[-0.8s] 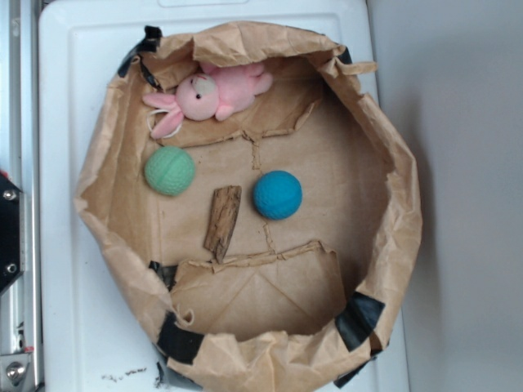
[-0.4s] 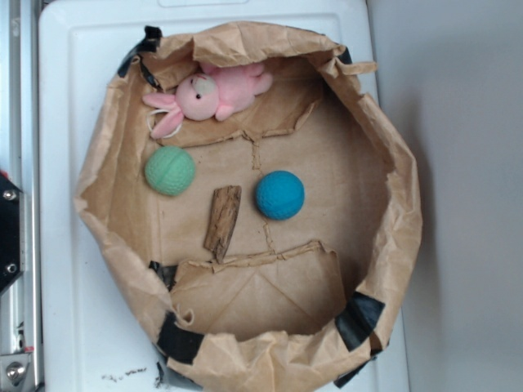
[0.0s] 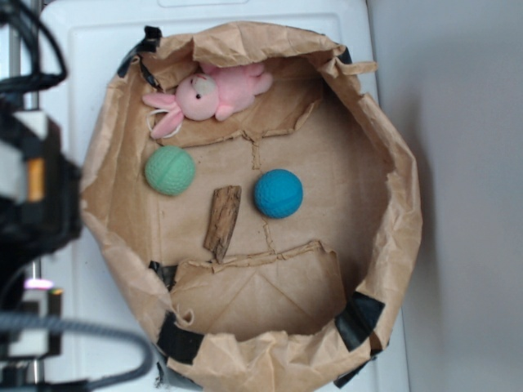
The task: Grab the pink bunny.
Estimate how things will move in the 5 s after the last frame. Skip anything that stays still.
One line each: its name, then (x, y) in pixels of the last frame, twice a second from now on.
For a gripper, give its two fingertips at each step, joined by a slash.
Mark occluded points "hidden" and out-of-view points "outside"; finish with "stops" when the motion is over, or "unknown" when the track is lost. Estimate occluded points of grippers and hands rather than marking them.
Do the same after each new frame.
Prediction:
pink plush bunny: (211, 95) (211, 95) (211, 95) hidden hidden hidden hidden (190, 103) (167, 120) (157, 126) (156, 120)
blue ball: (278, 194) (278, 194) (279, 194) hidden (280, 193) (281, 188) (273, 181) (255, 174) (240, 166) (228, 159) (228, 160)
green ball: (170, 171) hidden hidden hidden (170, 171) (170, 171) (170, 171) (167, 175) (161, 181) (160, 182) (166, 175)
brown wood piece: (222, 222) hidden hidden (222, 222) (222, 222) (222, 222) (222, 222) (225, 226) (229, 232) stops
black robot gripper: (45, 135)/(51, 298) (127, 143)/(132, 289) (208, 151)/(214, 279) (278, 131)/(279, 248) (273, 110)/(275, 214) (273, 97)/(274, 185) (249, 91)/(257, 168) (206, 95)/(227, 172) (176, 102)/(207, 181) (164, 105)/(200, 185) (168, 105)/(205, 189)

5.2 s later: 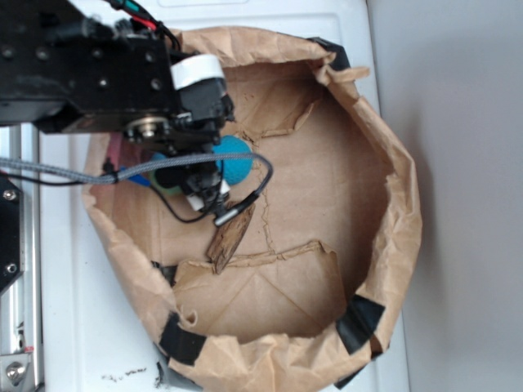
pink plush bunny: (155, 118) hidden hidden (233, 91) (231, 91) (232, 91) (234, 90) (235, 87) (232, 87) (229, 88) hidden
blue ball: (228, 160) (235, 164) (257, 158) (244, 163) (233, 162) stops
green ball: (169, 171) (171, 176) (190, 168) (181, 168) stops
black robot gripper: (169, 105)/(208, 190) (241, 104)/(284, 186) (282, 94)/(313, 167) (270, 84)/(306, 163) (249, 75)/(286, 159) (246, 79)/(284, 158) (237, 80)/(276, 152) (240, 75)/(281, 144) (240, 65)/(282, 137) (238, 57)/(281, 130) (233, 56)/(275, 127)

